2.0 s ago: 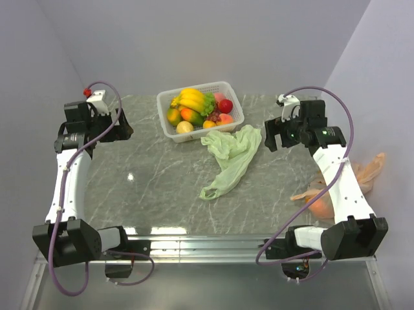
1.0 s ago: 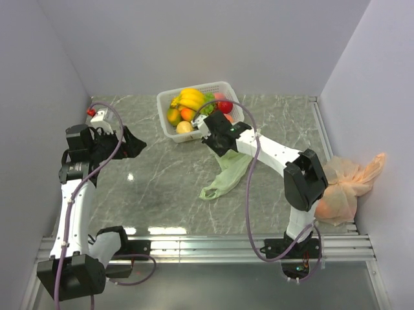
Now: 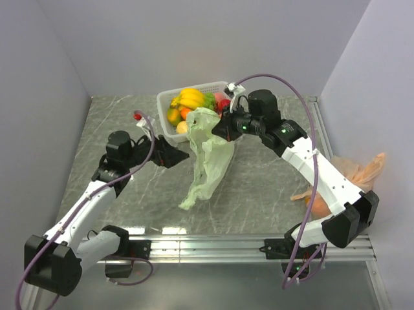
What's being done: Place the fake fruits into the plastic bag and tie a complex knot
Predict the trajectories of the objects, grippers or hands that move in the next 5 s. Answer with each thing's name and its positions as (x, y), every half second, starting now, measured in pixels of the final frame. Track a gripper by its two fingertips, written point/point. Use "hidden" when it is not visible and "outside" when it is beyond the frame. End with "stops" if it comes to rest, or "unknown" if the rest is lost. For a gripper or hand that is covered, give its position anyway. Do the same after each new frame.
light green plastic bag: (208, 154) (195, 154) (197, 157) (191, 178) (201, 172) (207, 166) (212, 172) (213, 181) (215, 187) (234, 177) (215, 180)
robot's left gripper: (177, 149)/(188, 154) (182, 149)/(196, 151) (174, 150)/(174, 150) (191, 163)/(191, 163) (194, 155)/(194, 155) (197, 150)/(197, 150) (182, 127)/(191, 132) (203, 174)/(202, 182) (222, 172)/(222, 173) (206, 198)/(206, 199) (220, 150)/(222, 167)
robot's right gripper: (212, 131)/(212, 131) (210, 134)/(210, 134) (241, 151)/(254, 147) (222, 164)/(237, 144) (221, 162)/(239, 144) (235, 154)/(236, 153) (240, 169)/(240, 169) (237, 170)/(237, 170) (235, 175)/(235, 175) (258, 168)/(258, 168) (246, 174)/(246, 174)

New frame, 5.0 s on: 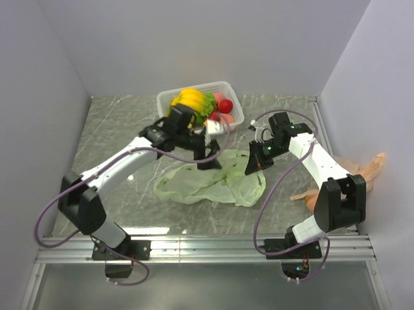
green and orange mango: (192, 117) (192, 117) (192, 117) (192, 117) (192, 117) (193, 118) (198, 120) (198, 122) (198, 122) (198, 111) (207, 144)
robot's left gripper: (220, 150)/(222, 167) (190, 95)/(205, 99) (165, 96)/(178, 91) (176, 108)/(189, 109) (182, 110)/(197, 113) (184, 111)/(198, 114) (193, 117)/(202, 118) (195, 119)/(207, 119) (194, 122)/(205, 123) (191, 108)/(202, 112) (208, 139)/(212, 150)

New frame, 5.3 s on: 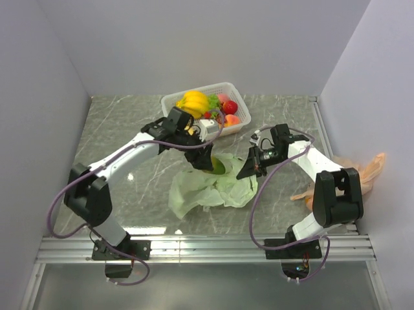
green and orange mango: (212, 165) (201, 179) (207, 178) (201, 182) stops
pale yellow pear: (186, 133) (186, 133) (186, 133) (186, 133) (186, 133) (188, 134) (190, 134) (191, 128) (194, 119) (210, 142) (224, 172)
yellow-orange papaya: hidden (179, 118) (179, 118) (179, 118) (179, 118) hidden hidden hidden (184, 134) stops
robot's left gripper: (207, 160)/(213, 169) (193, 177)/(199, 188) (205, 168)/(209, 180) (200, 114)/(211, 127) (181, 121)/(200, 123) (182, 130)/(201, 133) (183, 135)/(200, 137) (184, 125)/(201, 126) (183, 121)/(199, 120) (206, 119)/(217, 135) (225, 165)/(229, 184)
robot's right gripper: (237, 178)/(237, 178) (248, 175)/(248, 175) (239, 181)/(239, 181) (240, 181)/(240, 181) (242, 180)/(242, 180) (242, 180)/(242, 180) (242, 180)/(242, 180) (241, 179)/(241, 179) (241, 179)/(241, 179) (241, 177)/(241, 177) (240, 176)/(240, 176)

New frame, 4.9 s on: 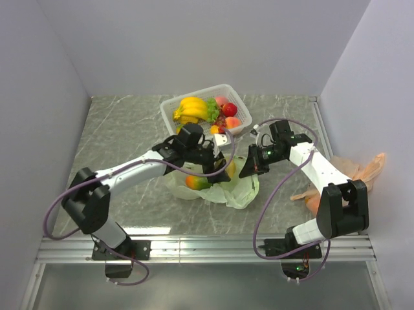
green and orange mango: (201, 181) (198, 181) (199, 181) (199, 181) (199, 181) (199, 181) (202, 180) (198, 176) (195, 173) stops
pale yellow pear: (226, 169) (220, 175) (217, 175) (217, 175) (217, 175) (218, 175) (220, 174) (217, 173) (214, 171) stops
yellow-orange papaya: (184, 134) (184, 134) (185, 134) (188, 136) (188, 132) (227, 145) (241, 169) (228, 181) (217, 188) stops
robot's left gripper: (226, 162)/(230, 179) (210, 131)/(220, 147) (186, 122)/(204, 128) (179, 135)/(199, 137) (180, 135)/(195, 137) (221, 129)/(228, 143) (234, 173)/(239, 185) (216, 187)/(222, 198) (232, 142)/(240, 157) (180, 108)/(198, 105) (170, 112)/(185, 123)
robot's right gripper: (240, 176)/(240, 176) (243, 177)/(243, 177) (244, 176)/(244, 176) (244, 176)/(244, 176) (244, 176)/(244, 176) (244, 176)/(244, 176) (247, 175)/(247, 175) (249, 170)/(249, 170) (247, 178)/(247, 178) stops

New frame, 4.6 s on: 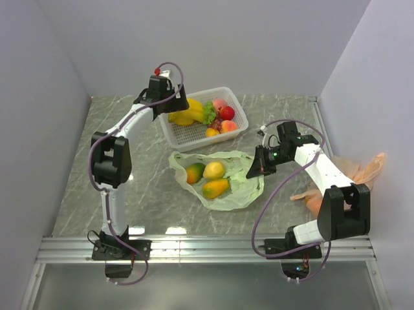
green and orange mango: (195, 173) (195, 173) (195, 173) (195, 173) (195, 173) (195, 173) (199, 173) (200, 169) stops
yellow banana bunch: (188, 110) (188, 110) (190, 111) (191, 104) (209, 129) (224, 166) (227, 173) (222, 177) (221, 180) stops
green grape bunch: (208, 113) (208, 113) (210, 113) (212, 113) (206, 117) (198, 123) stops
robot's left gripper: (171, 109)/(189, 106) (171, 109)/(185, 121) (175, 112)/(182, 120) (175, 105)/(179, 108) (184, 103)/(187, 107) (201, 157)/(203, 162) (212, 165)/(213, 169) (192, 165)/(196, 179) (178, 148)/(184, 168) (190, 90)/(206, 102) (185, 112)/(200, 119)
robot's right gripper: (247, 177)/(247, 177) (246, 177)/(246, 177) (246, 177)/(246, 177) (246, 177)/(246, 177) (246, 175)/(246, 175) (246, 175)/(246, 175) (244, 173)/(244, 173) (249, 169)/(249, 169) (249, 172)/(249, 172) (246, 172)/(246, 172) (246, 174)/(246, 174)

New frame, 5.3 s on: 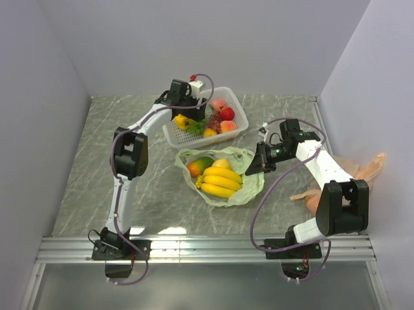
green grape bunch: (198, 124) (199, 125) (201, 116) (231, 167) (238, 173) (242, 179) stops
red apple: (227, 114) (227, 114) (227, 114) (227, 114) (227, 114) (227, 114) (227, 114) (227, 114) (227, 114) (223, 105) (217, 114)
robot's left gripper: (191, 111)/(204, 118) (198, 121)/(202, 123) (207, 105)/(207, 105) (238, 153)/(238, 153) (245, 166)/(249, 172) (226, 93)/(237, 101) (215, 111)/(229, 112) (218, 115)/(232, 115) (222, 115)/(234, 115) (218, 105)/(229, 106) (213, 107)/(221, 116)

